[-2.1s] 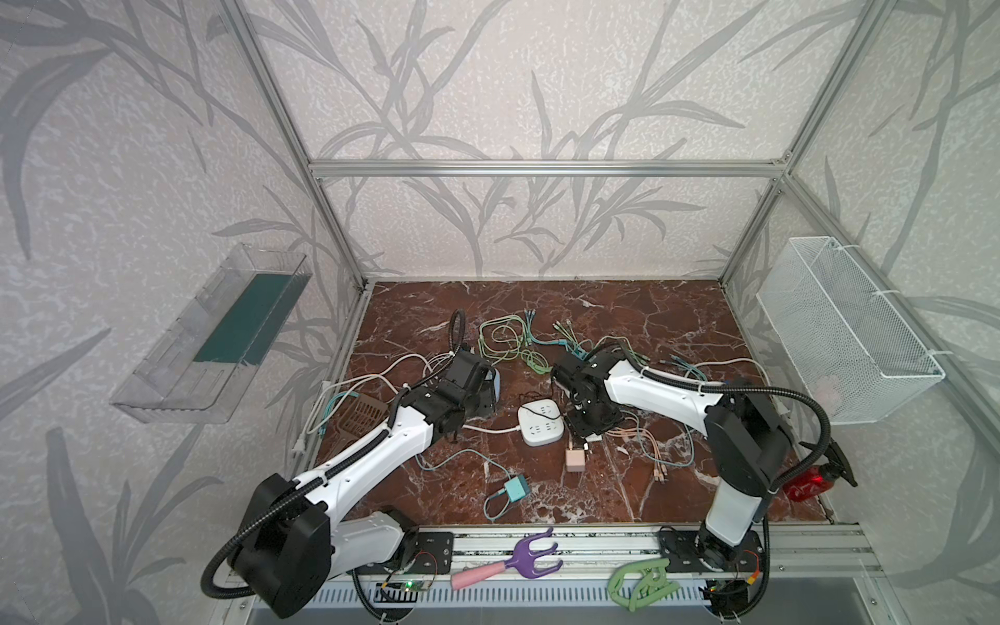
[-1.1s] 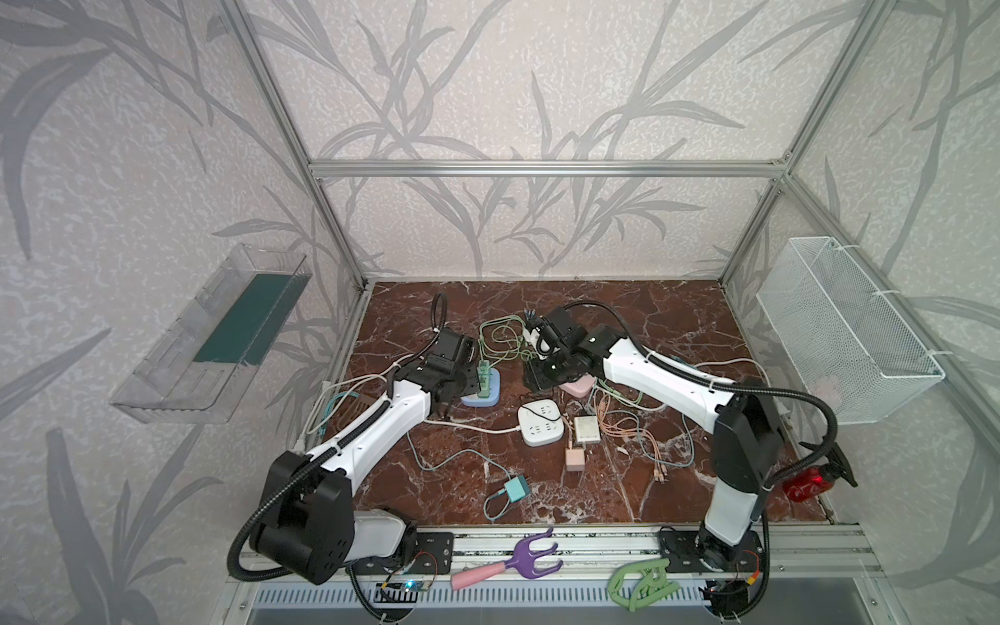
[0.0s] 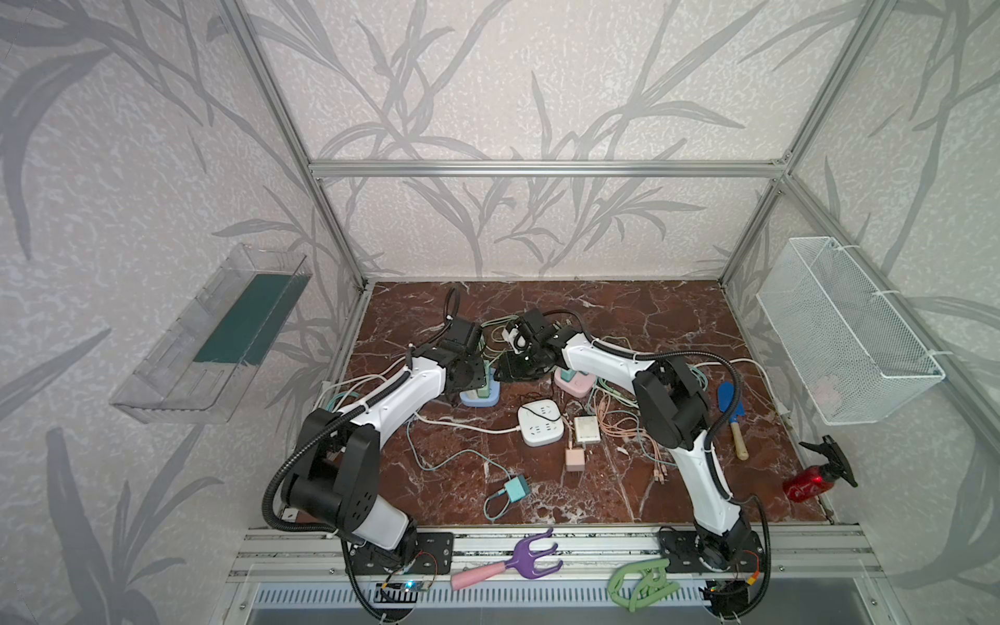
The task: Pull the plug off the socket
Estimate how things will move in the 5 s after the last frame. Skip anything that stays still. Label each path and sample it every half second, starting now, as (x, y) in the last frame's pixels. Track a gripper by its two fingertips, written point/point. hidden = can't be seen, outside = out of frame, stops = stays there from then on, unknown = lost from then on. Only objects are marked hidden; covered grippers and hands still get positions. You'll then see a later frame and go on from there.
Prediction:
robot's left gripper: (460, 381)/(475, 378) (466, 382)/(475, 381) (469, 383)/(477, 381) (474, 384)/(483, 383) (477, 385)/(486, 385) (476, 388)/(485, 387) (471, 385)/(480, 384) (472, 387)/(480, 387) (476, 386)/(485, 385) (483, 386)/(491, 386) (487, 388)/(495, 388)
robot's right gripper: (493, 378)/(509, 377) (491, 380)/(506, 381) (492, 384)/(504, 384) (496, 389)/(509, 389) (501, 394)/(511, 394) (502, 396)/(512, 395) (508, 395)/(519, 395) stops

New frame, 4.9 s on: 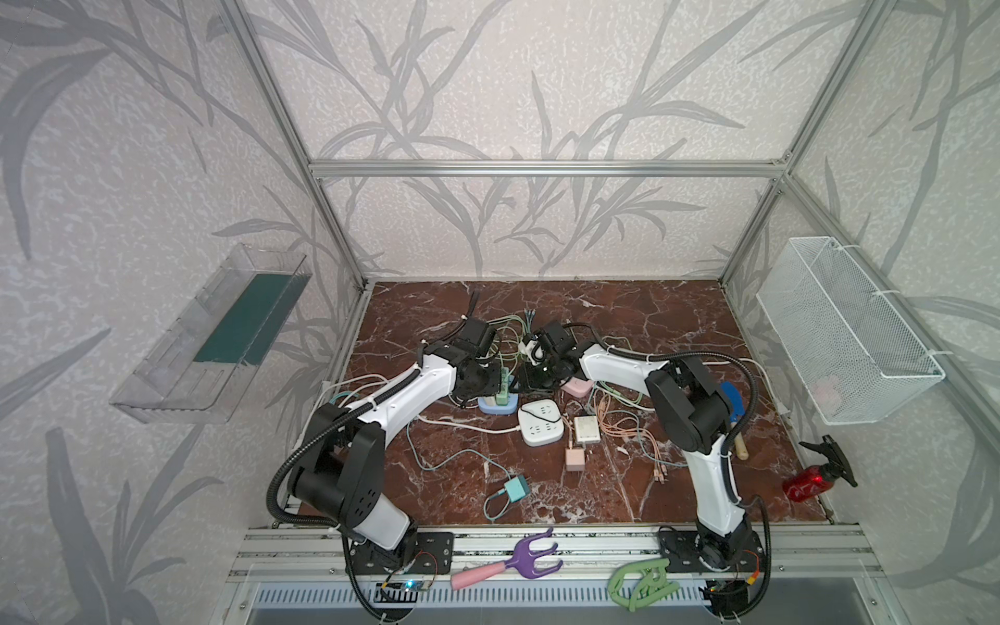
robot's left gripper: (487, 388)/(495, 388) (488, 387)/(497, 387) (489, 386)/(497, 386) (484, 381)/(493, 381) (463, 388)/(472, 387) (453, 403)/(461, 400) (451, 406)/(460, 401) (442, 415)/(459, 407) (429, 401)/(451, 393) (454, 393)/(483, 390) (474, 399)/(503, 401)

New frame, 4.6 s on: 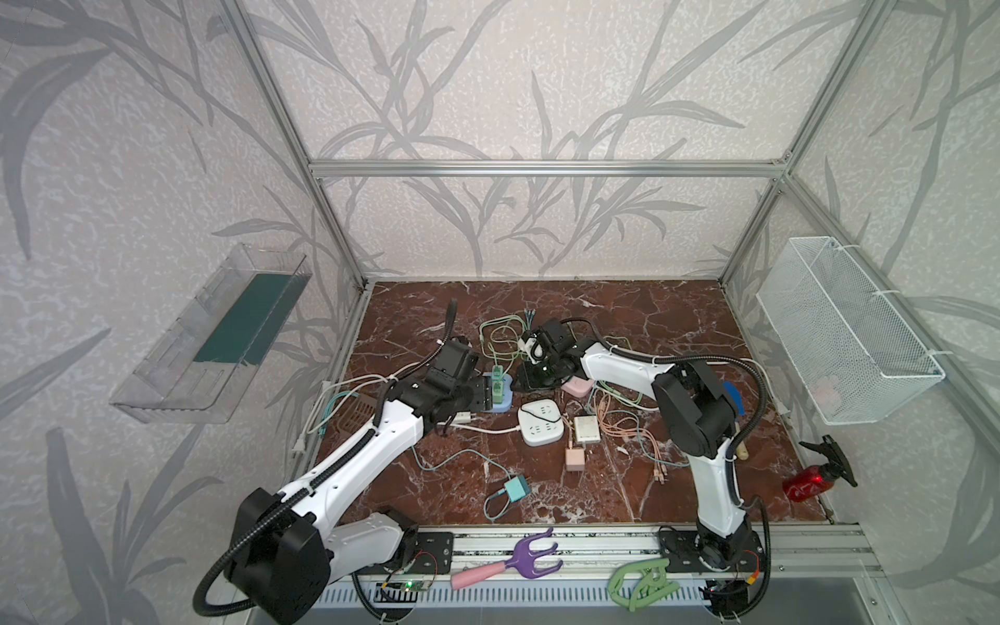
robot's left gripper: (460, 393)/(490, 391) (474, 401)/(502, 404) (485, 392)/(507, 394) (488, 390)/(506, 392) (491, 387)/(500, 388) (486, 385)/(495, 385) (487, 385)/(496, 385) (487, 382)/(496, 383) (488, 383)/(497, 383) (499, 379)/(508, 380) (502, 393)/(510, 396)
robot's right gripper: (511, 388)/(525, 387) (509, 386)/(523, 385) (508, 390)/(520, 390) (504, 390)/(515, 391) (501, 388)/(512, 389) (496, 385)/(506, 386) (497, 387)/(507, 386) (496, 387)/(509, 387) (503, 379)/(518, 379) (522, 367)/(537, 369) (536, 359)/(551, 362)

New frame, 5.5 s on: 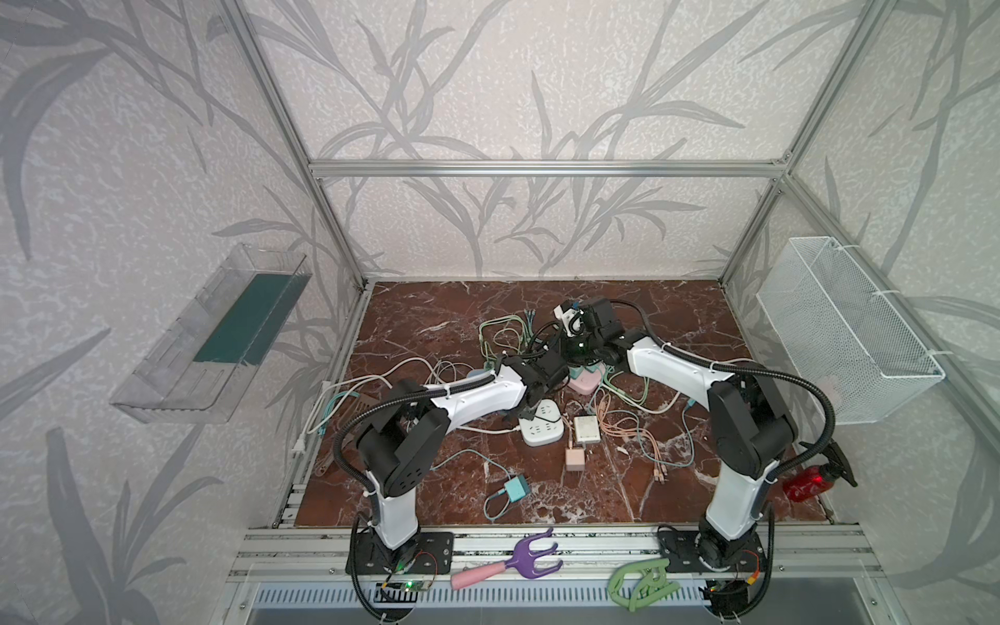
robot's left gripper: (503, 401)/(512, 404) (504, 402)/(515, 406) (498, 400)/(519, 408) (500, 395)/(524, 403) (506, 377)/(526, 384) (500, 379)/(524, 386) (482, 380)/(511, 383) (463, 374)/(498, 373) (460, 372)/(495, 369) (469, 371)/(498, 371) (474, 376)/(497, 377)
robot's right gripper: (533, 352)/(546, 355) (542, 347)/(556, 350) (544, 352)/(559, 354) (545, 355)/(559, 357) (545, 356)/(559, 358) (545, 361)/(559, 363) (536, 369)/(547, 369) (505, 377)/(512, 377) stops

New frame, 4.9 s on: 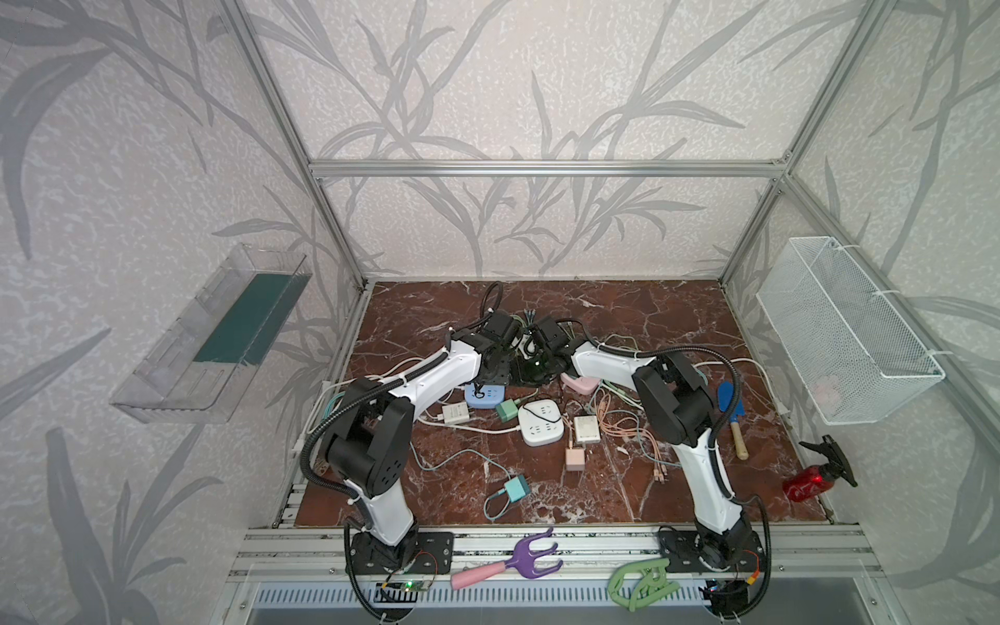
robot's left gripper: (474, 374)/(498, 375) (478, 375)/(498, 376) (485, 374)/(497, 375) (487, 374)/(496, 375) (489, 374)/(498, 374) (488, 376)/(497, 375) (488, 370)/(496, 370) (486, 363)/(495, 363) stops
robot's right gripper: (501, 381)/(511, 382) (501, 380)/(511, 381) (501, 380)/(511, 381) (500, 380)/(511, 381) (501, 380)/(511, 381) (500, 381)/(509, 381) (500, 380)/(509, 381) (496, 380)/(510, 381) (495, 367)/(510, 368) (505, 356)/(518, 359) (517, 352)/(530, 353)

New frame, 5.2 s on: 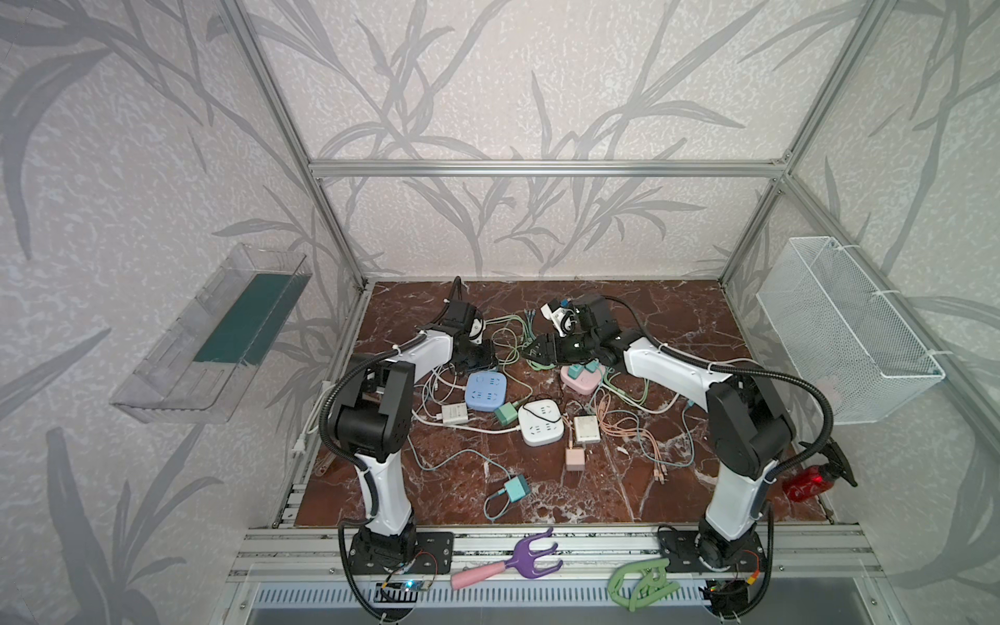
robot's left gripper: (490, 365)/(497, 363) (484, 367)/(499, 364) (467, 364)/(488, 361) (454, 354)/(479, 351) (499, 343)/(535, 350) (532, 347)/(565, 361) (546, 363)/(575, 378) (551, 364)/(578, 379) (551, 364)/(577, 377) (558, 362)/(581, 372) (566, 365)/(580, 372)
robot's right gripper: (523, 353)/(536, 354) (543, 350)/(559, 348) (572, 347)/(589, 347) (594, 351)/(611, 352) (613, 358)/(628, 362) (607, 372)/(620, 377) (601, 375)/(613, 381) (593, 369)/(605, 375) (594, 373)/(606, 379) stops

